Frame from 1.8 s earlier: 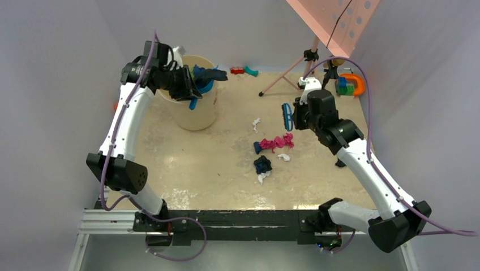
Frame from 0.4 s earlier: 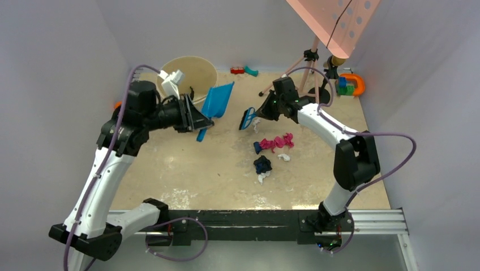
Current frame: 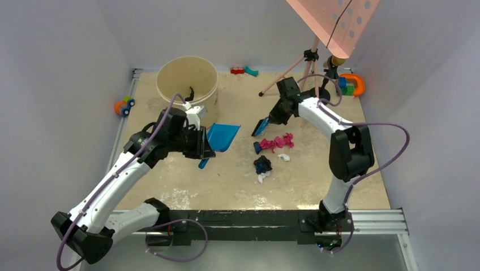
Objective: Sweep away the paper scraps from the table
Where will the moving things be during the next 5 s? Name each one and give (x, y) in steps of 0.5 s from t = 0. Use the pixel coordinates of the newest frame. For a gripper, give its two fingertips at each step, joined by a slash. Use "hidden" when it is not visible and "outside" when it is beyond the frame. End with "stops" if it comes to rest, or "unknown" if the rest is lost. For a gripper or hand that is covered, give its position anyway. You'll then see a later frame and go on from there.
blue dustpan: (221, 139) (216, 136) (206, 132) (210, 136) (221, 152) (233, 159) (246, 160) (251, 158) (250, 150) (238, 129) (227, 108)
blue hand brush: (261, 127) (254, 116) (247, 175) (269, 155) (286, 133) (293, 125) (289, 122) (274, 130) (268, 131) (277, 122) (286, 112)
large pink paper scrap: (269, 144) (269, 144) hidden hidden (271, 130) (271, 130) (271, 130) (264, 141) (258, 146) (254, 142) (251, 138)
large black paper scrap: (263, 165) (263, 165) (263, 165) hidden (278, 141) (277, 141) (277, 141) (276, 142) stops
crumpled white paper scrap: (263, 177) (263, 177) (263, 177) (278, 153) (281, 148) stops
robot's left gripper: (211, 153)/(215, 154) (205, 151)/(209, 153) (196, 148)/(200, 150) (199, 151)/(203, 152) (206, 162)/(210, 164) (223, 174)/(226, 177) (231, 166)/(234, 168) (239, 163)/(242, 166) (238, 161)/(242, 164) (229, 158)/(233, 160) (222, 135)/(226, 137)
robot's right gripper: (270, 121)/(270, 121) (265, 112)/(265, 112) (251, 166)/(251, 165) (267, 147)/(267, 147) (282, 121)/(283, 120) (293, 121)/(293, 121) (283, 116)/(283, 116) (259, 125)/(259, 125) (261, 124)/(261, 124) (289, 108)/(289, 108) (295, 106)/(296, 106)

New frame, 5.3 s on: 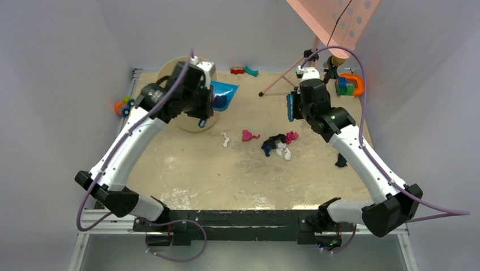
blue dustpan: (221, 97) (210, 74) (203, 54) (207, 62) (219, 106) (233, 143) (241, 164) (247, 165) (247, 165) (246, 167) (243, 171)
blue hand brush: (291, 107) (277, 110) (253, 119) (226, 139) (264, 137) (290, 130) (299, 133) (281, 136) (269, 135) (277, 127) (299, 139)
large pink paper scrap: (249, 135) (249, 135) (249, 135) (250, 135) (274, 135) (277, 134) (277, 134) (267, 136) (255, 135) (248, 133) (248, 133)
crumpled pink paper scrap: (292, 136) (292, 136) (292, 136) (292, 136) (293, 136) (294, 138) (294, 138) (279, 144) (262, 156) (252, 166) (247, 171)
large black paper scrap: (273, 143) (273, 143) (273, 143) (273, 143) (279, 142) (283, 143) (283, 143) (275, 149) (270, 156) (269, 162) (265, 166)
thin white paper scrap: (225, 139) (225, 139) (225, 139) (225, 139) hidden (268, 137) (268, 137) (256, 135) (244, 136) (236, 137) (236, 137)
robot's left gripper: (208, 113)/(213, 114) (203, 92)/(204, 89) (206, 72)/(204, 69) (206, 81)/(206, 79) (212, 121)/(215, 120) (220, 155)/(224, 156) (224, 171)/(228, 174) (229, 167)/(232, 170) (233, 166)/(236, 169) (234, 168)/(237, 171) (227, 174)/(230, 177)
robot's right gripper: (295, 106)/(296, 106) (291, 108)/(291, 108) (261, 115)/(261, 115) (235, 133)/(235, 133) (270, 131)/(270, 131) (290, 120)/(290, 120) (301, 126)/(301, 126) (281, 129)/(281, 129) (262, 137)/(262, 137) (284, 119)/(284, 119) (303, 131)/(303, 131)

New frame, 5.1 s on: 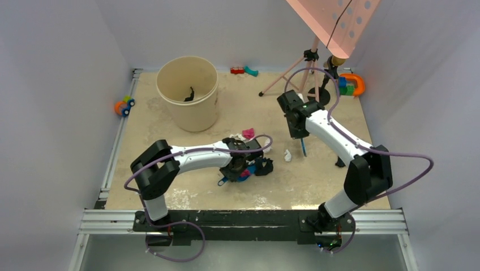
blue dustpan: (242, 173) (246, 177) (247, 171) (248, 165) (241, 144) (213, 94) (200, 67) (194, 57) (196, 58) (208, 101) (211, 133)
blue hand brush: (303, 145) (277, 156) (275, 146) (281, 136) (284, 130) (282, 131) (278, 133) (266, 131) (236, 123) (235, 130) (265, 132)
large pink paper scrap: (248, 133) (248, 135) (248, 135) (248, 135) hidden (248, 135) (248, 135) (248, 135) (248, 135) (248, 135) (265, 135)
crumpled pink paper scrap: (245, 173) (250, 178) (250, 173) (250, 167) (240, 147) (212, 97) (197, 74) hidden hidden hidden hidden
thin white paper scrap: (236, 137) (236, 137) hidden hidden hidden (239, 141) (239, 141) (239, 141) (239, 141) (240, 144) (246, 147)
small white paper scrap: (288, 156) hidden hidden hidden hidden (193, 73) hidden hidden hidden hidden hidden
robot's left gripper: (226, 176)/(229, 179) (231, 180)/(234, 183) (235, 178)/(238, 181) (233, 175)/(236, 178) (224, 153)/(228, 156) (206, 102)/(211, 102) (206, 88)/(206, 84) (201, 74)/(199, 71) (201, 78)/(200, 75) (206, 120)/(209, 119) (204, 150)/(208, 149)
robot's right gripper: (301, 136)/(301, 136) (276, 149)/(276, 149) (270, 144)/(270, 144) (290, 127)/(291, 127) (293, 129)/(294, 129) (291, 129)/(292, 129) (287, 131)/(287, 131) (277, 128)/(277, 128) (249, 120)/(249, 120) (244, 127)/(244, 127) (275, 131)/(275, 131)

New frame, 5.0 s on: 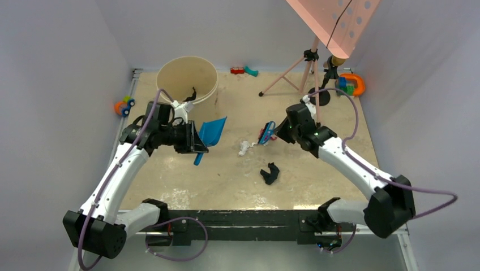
blue dustpan: (211, 135) (213, 140) (214, 142) (220, 146) (219, 146) (218, 145) (221, 150) (222, 151) (223, 152) (226, 163) (232, 180)
blue hand brush: (267, 133) (250, 132) (254, 141) (266, 147) (263, 158) (264, 157) (272, 145) (283, 171) (276, 174) hidden hidden
large pink paper scrap: (266, 135) (266, 135) (271, 135) (277, 135) hidden hidden (279, 135) stops
large black paper scrap: (270, 174) (270, 174) (270, 174) (270, 174) (272, 171) (275, 169) (275, 169) (275, 169) (269, 164) (267, 161) (267, 159)
thin white paper scrap: (246, 147) (249, 147) (261, 149) (278, 152) hidden hidden (279, 151) stops
crumpled white paper scrap: (244, 148) (244, 149) (257, 151) (278, 153) hidden hidden (278, 152) stops
robot's left gripper: (204, 151)/(208, 150) (206, 156)/(210, 156) (199, 154)/(203, 155) (207, 160)/(210, 161) (204, 158)/(208, 160) (204, 159)/(208, 160) (207, 163)/(211, 165) (208, 164)/(212, 165) (208, 164)/(211, 166) (209, 169)/(213, 171) (215, 187)/(218, 190)
robot's right gripper: (275, 131)/(275, 131) (252, 124)/(252, 124) (274, 132)/(274, 132) (276, 141)/(276, 141) (270, 173)/(270, 173) (268, 154)/(268, 153) (271, 136)/(272, 136) (297, 170)/(298, 170) (283, 169)/(284, 170) (286, 151)/(286, 151) (305, 123)/(306, 123)

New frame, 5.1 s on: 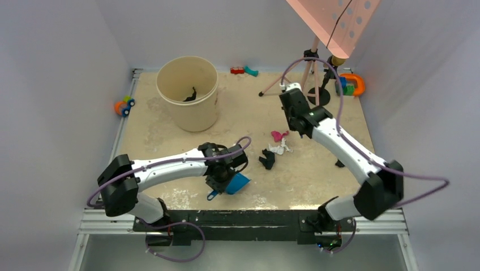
blue dustpan: (234, 184) (244, 186) (256, 177) (258, 175) (256, 175) (250, 176) (247, 175) (244, 174) (242, 171) (239, 162) (238, 156)
blue hand brush: hidden (293, 133) (275, 141) (269, 141) (273, 139) (259, 145) (258, 134) (249, 134) (240, 137) (251, 144) (277, 116)
large pink paper scrap: (279, 135) (279, 135) (261, 140) (247, 141) (247, 141) hidden (244, 141) hidden hidden hidden (225, 135)
large black paper scrap: (267, 159) (267, 159) (267, 159) hidden hidden hidden hidden hidden hidden hidden (238, 156)
thin white paper scrap: (279, 148) (279, 148) (279, 148) hidden hidden (260, 168) (257, 166) (255, 164) (252, 162) (247, 160) (248, 151)
crumpled white paper scrap: (276, 150) (276, 150) (277, 150) hidden hidden hidden hidden hidden hidden (245, 160) (246, 152)
robot's left gripper: (216, 190)/(220, 192) (227, 189)/(230, 192) (240, 180)/(243, 183) (240, 177)/(244, 180) (239, 181)/(243, 183) (233, 181)/(237, 184) (230, 182)/(234, 184) (230, 181)/(234, 183) (227, 177)/(231, 179) (223, 168)/(227, 170) (222, 164)/(226, 166)
robot's right gripper: (298, 122)/(299, 122) (288, 126)/(289, 125) (270, 139)/(271, 138) (273, 139)/(274, 139) (281, 136)/(281, 135) (261, 145)/(261, 144) (268, 130)/(269, 129) (261, 114)/(262, 114) (244, 137)/(245, 137) (256, 135)/(256, 134) (287, 117)/(288, 117)

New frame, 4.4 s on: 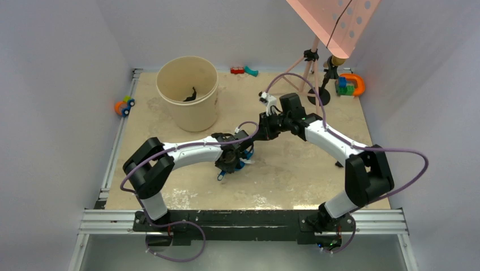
blue dustpan: (239, 162) (239, 157) (233, 128) (227, 88) (207, 70) (211, 62) (243, 117) (256, 146) (254, 155) (247, 157) (240, 156)
blue hand brush: (247, 149) (271, 116) (289, 118) (295, 120) (295, 121) (295, 121) hidden hidden (331, 156) (316, 144) (291, 123)
large pink paper scrap: hidden (226, 136) (222, 109) (218, 71) hidden hidden hidden hidden hidden hidden hidden
large black paper scrap: hidden (239, 156) (232, 128) (224, 88) hidden (193, 95) stops
thin white paper scrap: (247, 161) (248, 152) (242, 122) (236, 79) hidden (185, 100) stops
crumpled white paper scrap: (245, 161) (247, 153) (240, 123) (233, 81) hidden hidden hidden hidden hidden hidden hidden
small black paper scrap: (341, 160) hidden hidden hidden hidden hidden (341, 160) (341, 160) hidden hidden (250, 134)
robot's left gripper: (223, 169)/(227, 171) (222, 165)/(226, 167) (224, 148)/(228, 150) (219, 105)/(223, 106) (211, 87)/(211, 83) (213, 80)/(213, 77) (237, 144)/(240, 145) (242, 159)/(246, 161) (238, 167)/(242, 169) (234, 168)/(237, 170) (224, 164)/(228, 166)
robot's right gripper: (253, 138)/(253, 138) (281, 117)/(282, 117) (302, 122)/(302, 122) (302, 124)/(303, 124) (302, 124)/(303, 124) (302, 124)/(303, 124) (318, 130)/(319, 130) (349, 136)/(350, 137) (339, 146)/(339, 146) (299, 129)/(300, 129) (297, 119)/(298, 119)

